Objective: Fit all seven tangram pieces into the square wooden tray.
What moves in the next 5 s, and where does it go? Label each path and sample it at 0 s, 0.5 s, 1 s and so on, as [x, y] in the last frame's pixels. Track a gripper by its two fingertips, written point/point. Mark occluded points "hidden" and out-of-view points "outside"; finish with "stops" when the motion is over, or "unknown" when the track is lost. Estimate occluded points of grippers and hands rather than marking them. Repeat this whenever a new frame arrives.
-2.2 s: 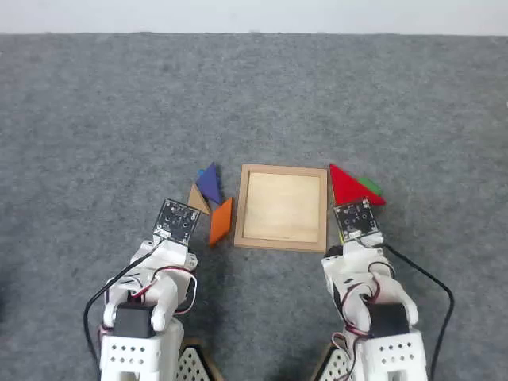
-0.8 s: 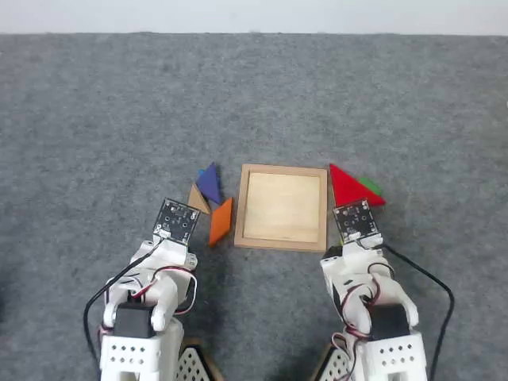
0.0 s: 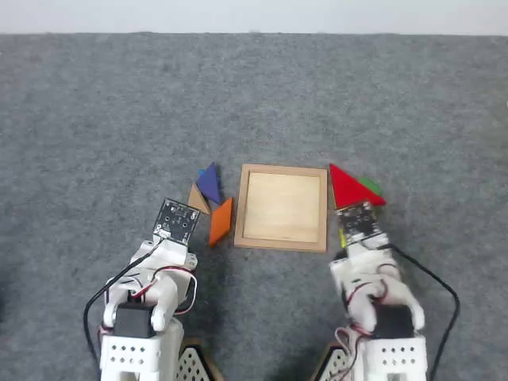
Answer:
large red triangle: [352, 190] hidden hidden hidden hidden hidden [406, 190] hidden hidden hidden [398, 184]
right gripper: [352, 239]/[361, 237] [349, 225]/[362, 214] [345, 211]/[364, 191] [343, 202]/[363, 176] [353, 198]/[371, 174] [389, 198]/[411, 176] [395, 203]/[418, 182] [387, 199]/[411, 179] [387, 201]/[411, 180] [389, 201]/[413, 179] [404, 202]/[426, 182]

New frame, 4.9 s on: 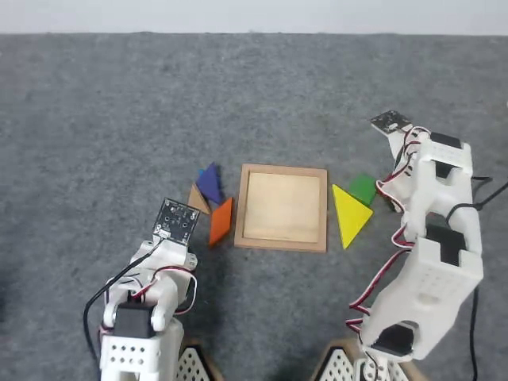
large red triangle: [398, 184] [396, 183] [396, 183] [400, 185] [414, 191] [422, 199] [421, 215] [413, 256] stops
right gripper: [393, 199]/[416, 177] [447, 214]/[469, 200] [405, 176]/[429, 170] [386, 171]/[414, 168] [395, 180]/[424, 178] [403, 188]/[432, 187] [402, 201]/[432, 197] [395, 229]/[424, 219] [394, 237]/[423, 225] [393, 245]/[422, 231] [392, 252]/[421, 237]

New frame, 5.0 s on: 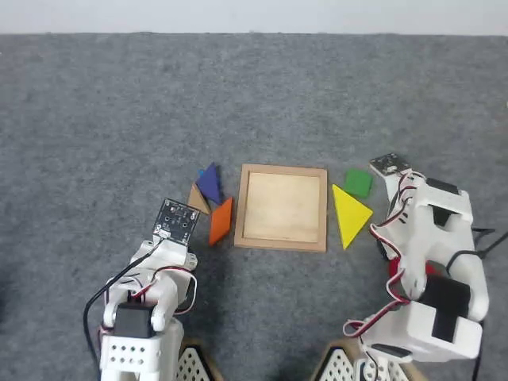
large red triangle: [414, 259] [409, 277] hidden hidden [428, 268] [431, 260] [432, 263] hidden hidden hidden [429, 275]
right gripper: [392, 252]/[421, 237] [390, 258]/[419, 242] [392, 276]/[420, 261] [396, 273]/[426, 259] [403, 259]/[434, 250] [412, 244]/[443, 240] [414, 251]/[445, 243] [411, 271]/[441, 258] [410, 275]/[438, 259] stops

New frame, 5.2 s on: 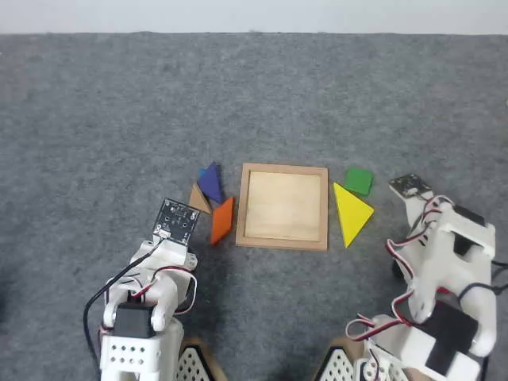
large red triangle: [429, 275] hidden hidden hidden hidden hidden [286, 184] stops
right gripper: [410, 272]/[436, 256] [367, 226]/[393, 208] [325, 218]/[348, 197] [305, 215]/[323, 191] [284, 211]/[299, 185] [270, 207]/[280, 179] [280, 201]/[289, 172] [296, 187]/[310, 159] [341, 192]/[363, 169] [345, 198]/[372, 188] [339, 206]/[368, 199]

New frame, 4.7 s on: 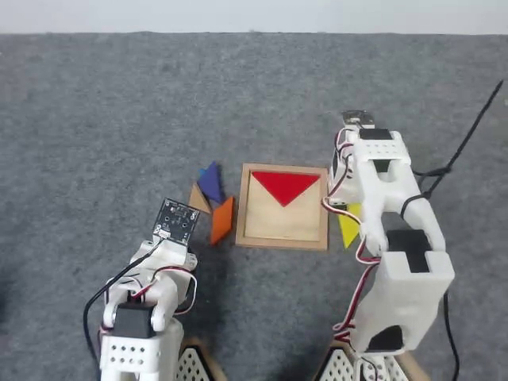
large yellow triangle: [351, 214] [351, 215] [352, 216] [352, 216] [351, 216] [350, 216] [353, 210] [357, 205] [358, 204] [357, 206] [357, 208]
right gripper: [341, 201]/[370, 195] [337, 209]/[367, 202] [334, 213]/[364, 205] [332, 213]/[363, 205] [331, 212]/[362, 205] [331, 209]/[361, 202] [328, 204]/[358, 196] [324, 198]/[355, 189] [327, 200]/[356, 188] [334, 207]/[362, 192] [341, 210]/[368, 193]

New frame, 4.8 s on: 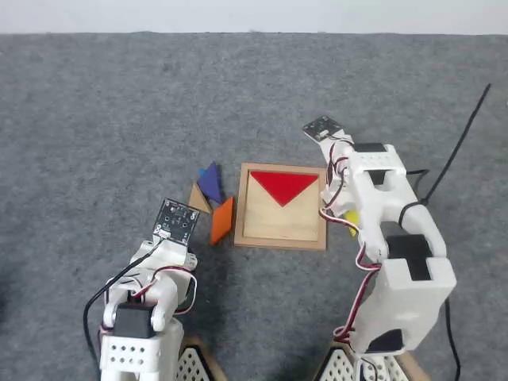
right gripper: [338, 211]/[365, 194] [345, 208]/[373, 192] [345, 214]/[374, 199] [343, 217]/[372, 202] [345, 210]/[375, 198] [345, 209]/[375, 199] [339, 217]/[370, 207] [342, 217]/[373, 207] [344, 214]/[373, 202] [342, 212]/[369, 199] [340, 210]/[367, 197]

